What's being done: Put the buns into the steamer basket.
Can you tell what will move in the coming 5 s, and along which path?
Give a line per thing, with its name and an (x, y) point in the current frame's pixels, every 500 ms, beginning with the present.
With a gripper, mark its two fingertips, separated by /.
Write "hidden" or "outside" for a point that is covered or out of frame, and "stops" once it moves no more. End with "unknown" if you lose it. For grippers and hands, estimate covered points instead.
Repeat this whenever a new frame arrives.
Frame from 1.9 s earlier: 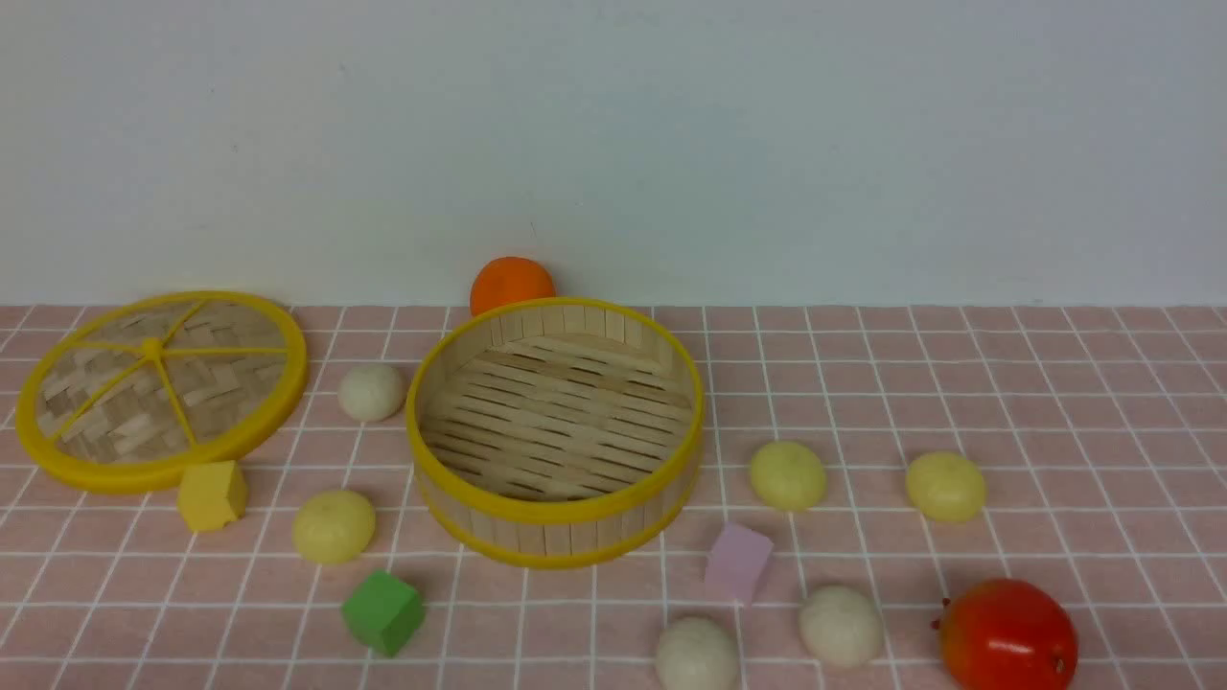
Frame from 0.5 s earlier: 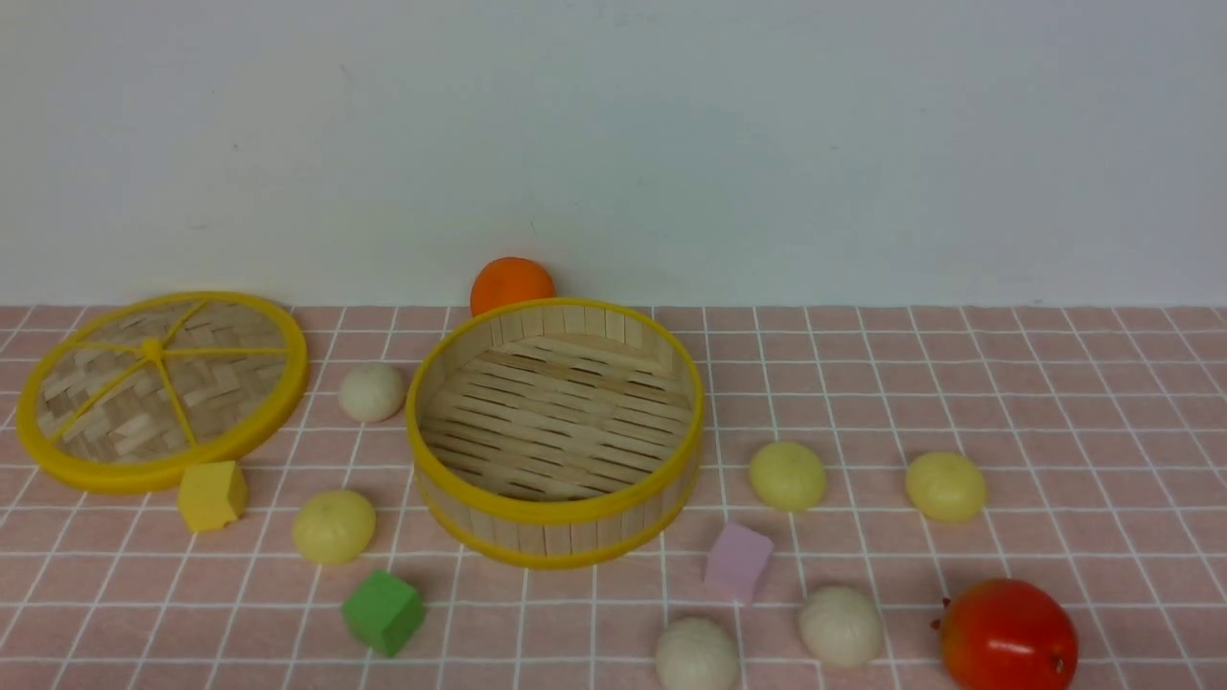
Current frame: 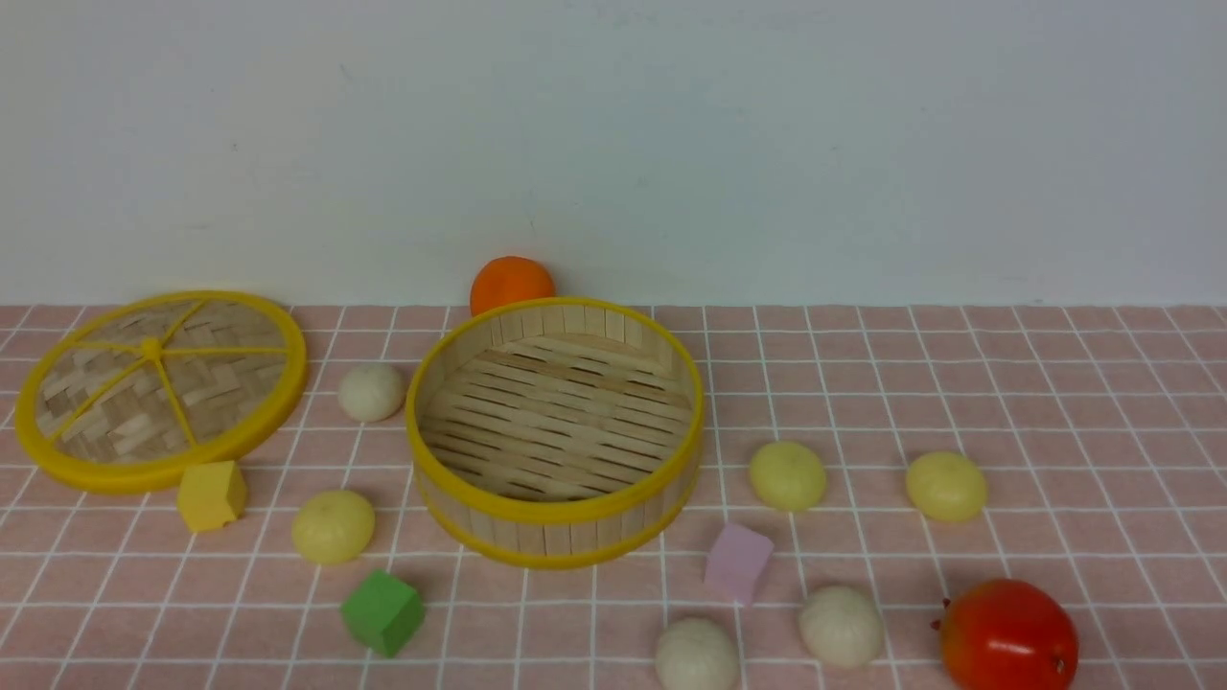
yellow bun: (334, 525) (334, 525) (334, 525) (334, 525) (334, 525) (334, 527) (323, 501) (450, 426) (483, 433) (481, 452) (481, 452)
robot's left gripper: outside outside outside (153, 525)/(193, 503) (292, 486)/(331, 480) (315, 502)/(351, 497) (333, 493)/(335, 492) (475, 350)/(477, 350) (469, 407)/(494, 401) (315, 282)/(348, 272) (351, 354)/(380, 345)

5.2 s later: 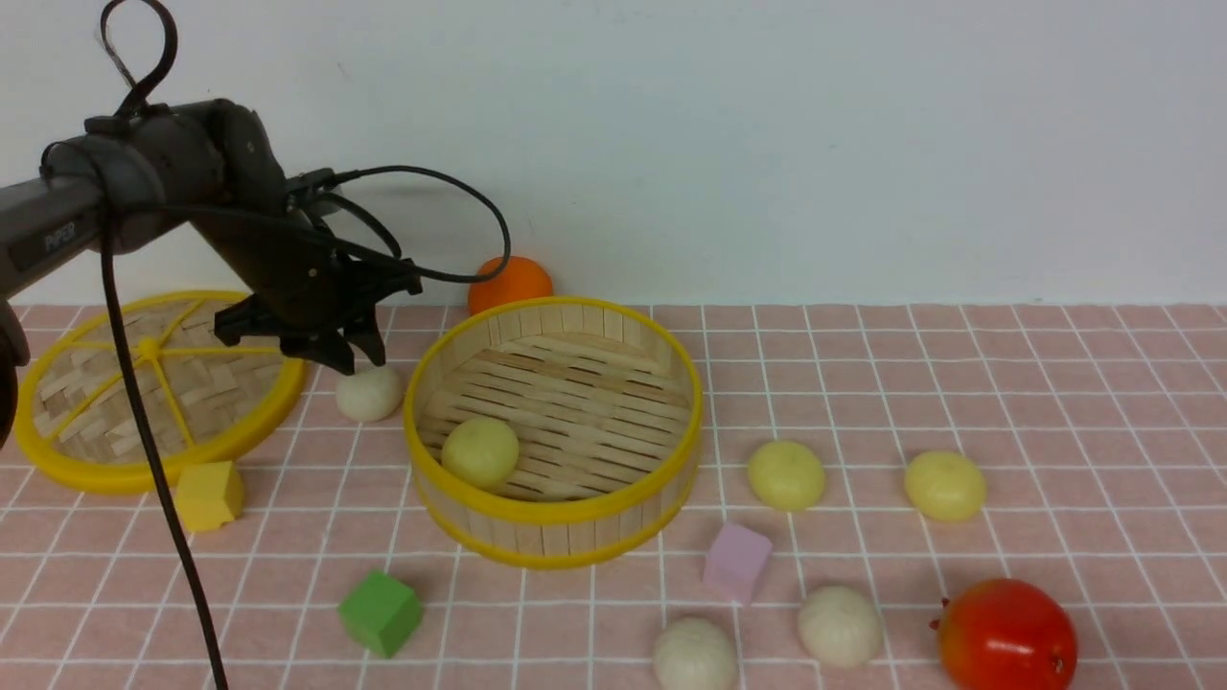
white bun: (370, 391) (366, 395) (405, 257) (518, 341) (536, 344) stops
robot's left gripper: (357, 354)/(387, 344) (362, 378)/(388, 370) (403, 224)/(405, 224) (522, 313)/(527, 311) (437, 226)/(496, 213) (311, 44)/(320, 41) (19, 438)/(22, 437) outside outside outside outside

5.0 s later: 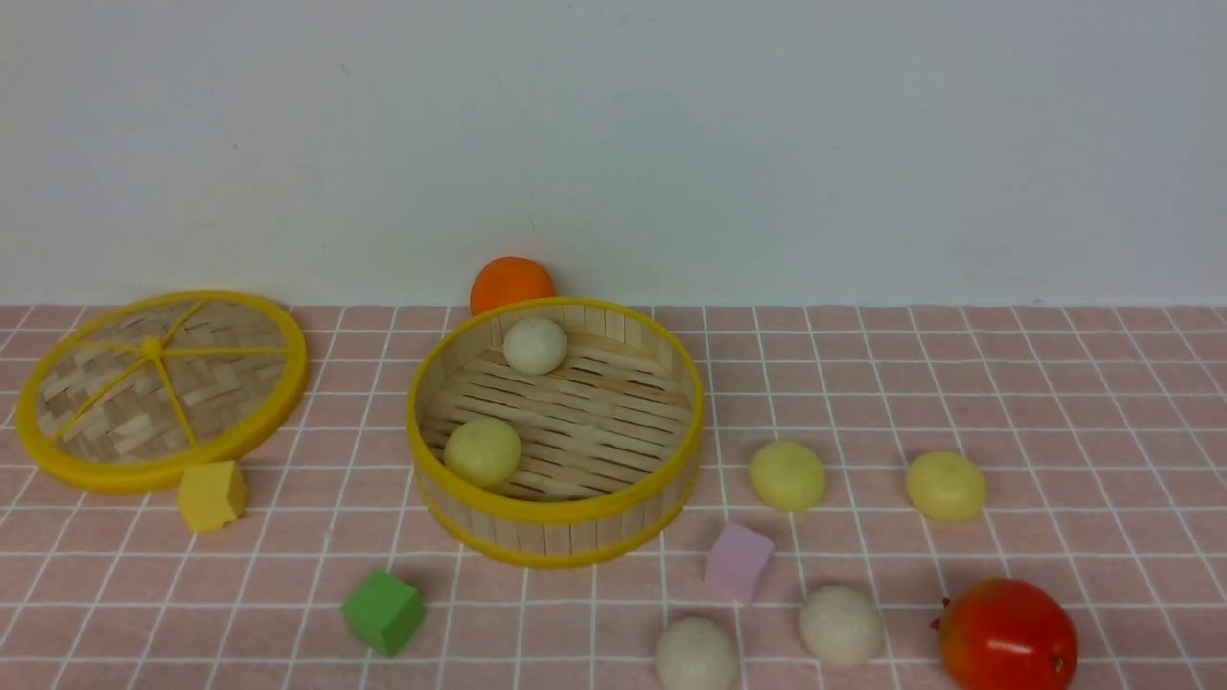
yellow bun: (945, 485) (945, 485) (945, 485) (945, 485) (945, 485) (945, 485) (944, 486) (943, 487) (762, 304) (617, 361) (610, 364)
robot's right gripper: outside outside outside outside (1081, 397)/(1121, 400) (940, 423)/(975, 425) (930, 477)/(965, 479) (935, 484)/(945, 484) (713, 257)/(715, 257) (624, 355)/(628, 354) (640, 302)/(703, 294)

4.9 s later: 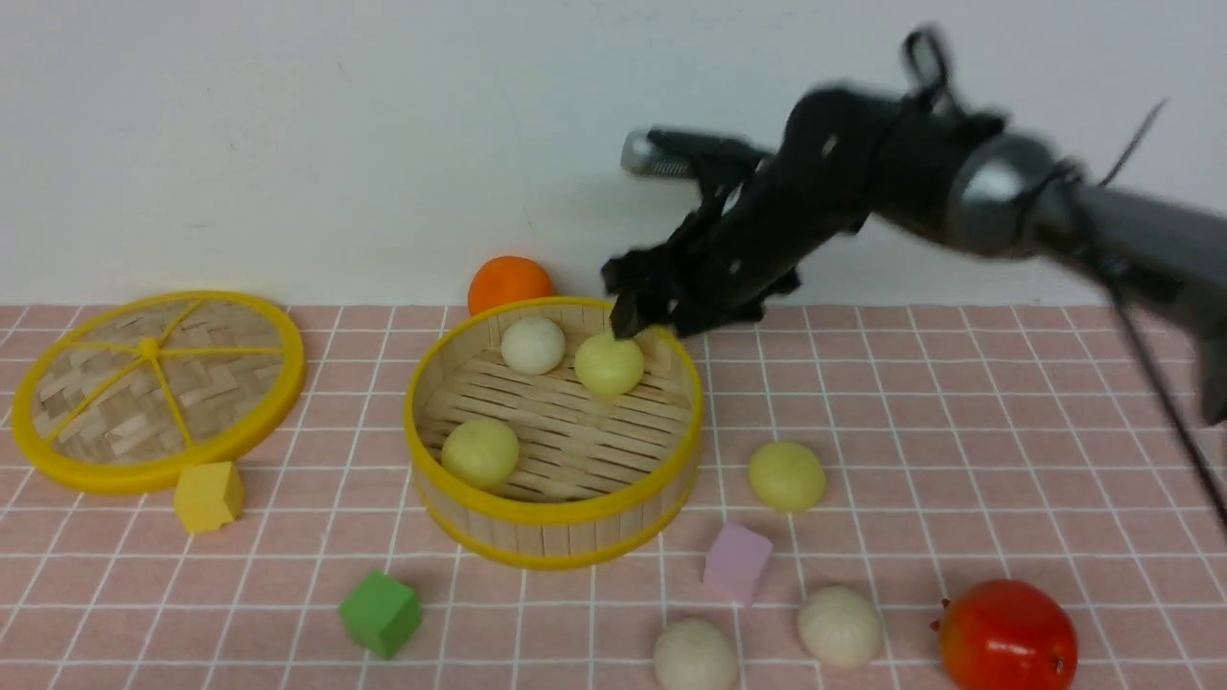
yellow bun: (786, 475) (786, 475) (786, 475) (786, 475) (786, 475) (735, 400) (658, 341) (652, 378) (646, 397) (649, 411) (648, 416)
robot's right gripper: (620, 325)/(678, 319) (755, 410)/(808, 400) (779, 452)/(823, 455) (766, 453)/(808, 457) (792, 461)/(793, 461) (771, 339)/(773, 339) (637, 333)/(638, 333) (664, 360)/(665, 361) (652, 372)/(653, 372) (654, 391)/(656, 392) (646, 358)/(690, 361)

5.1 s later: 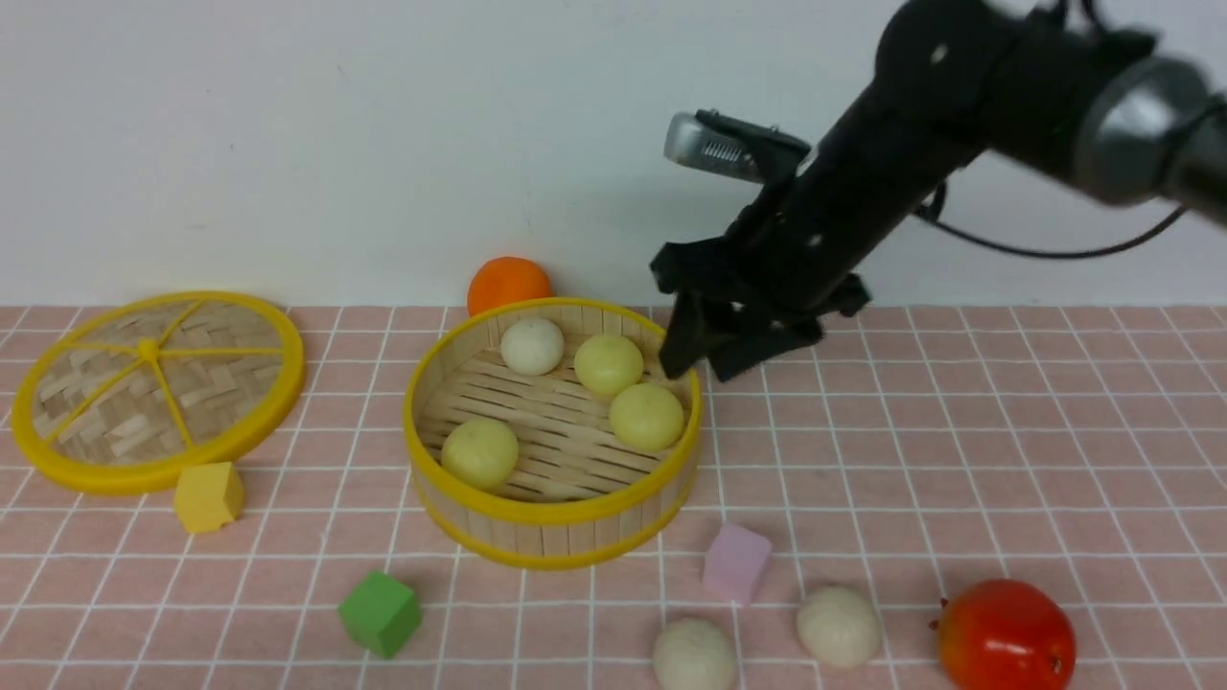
white bun: (696, 657) (696, 657) (694, 657) (692, 657) (656, 575) (508, 343) (492, 359) (477, 375) (464, 387) stops
robot's right gripper: (660, 366)/(706, 367) (659, 607)/(693, 594) (676, 652)/(711, 636) (685, 640)/(687, 639) (653, 561)/(656, 560) (523, 330)/(525, 329) (478, 371)/(480, 371) (473, 360)/(517, 354) (726, 373)/(763, 360) (812, 604)/(852, 601) (820, 616)/(858, 610)

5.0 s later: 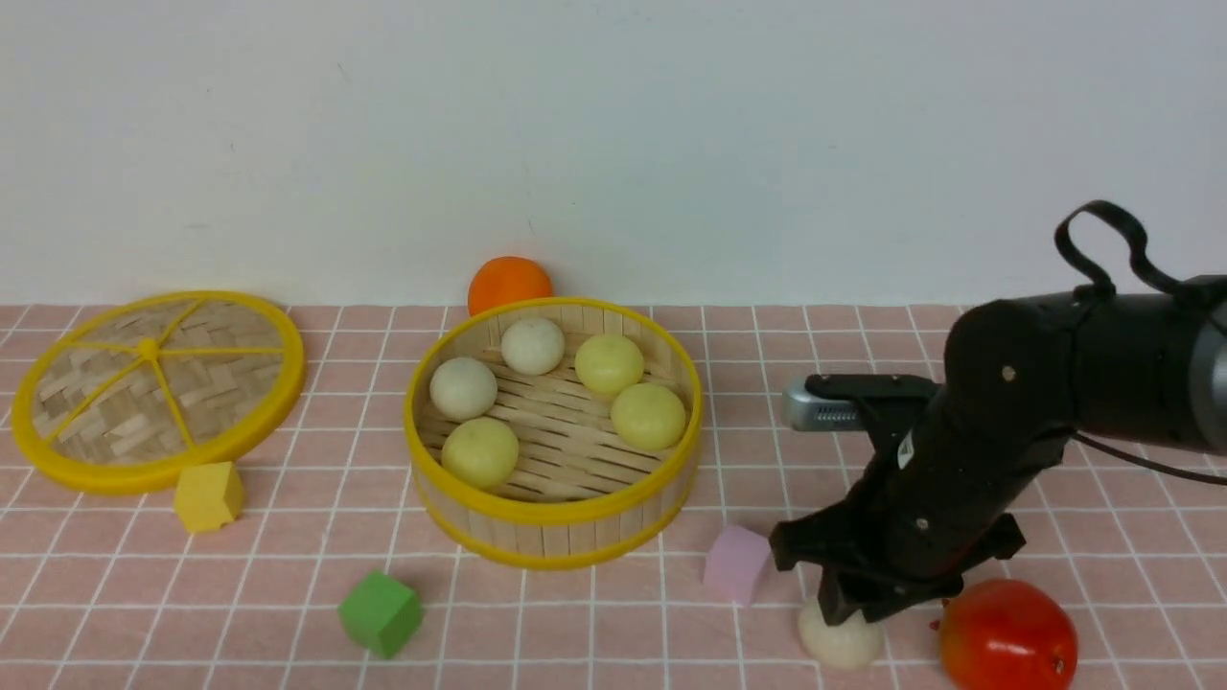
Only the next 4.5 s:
white bun: (840, 627) (838, 615) (566, 345) (574, 457) stops
robot's right gripper: (820, 616)/(858, 610) (831, 604)/(835, 603) (582, 328)/(585, 328) (559, 440)/(595, 432) (826, 309)/(877, 286) outside outside outside outside outside

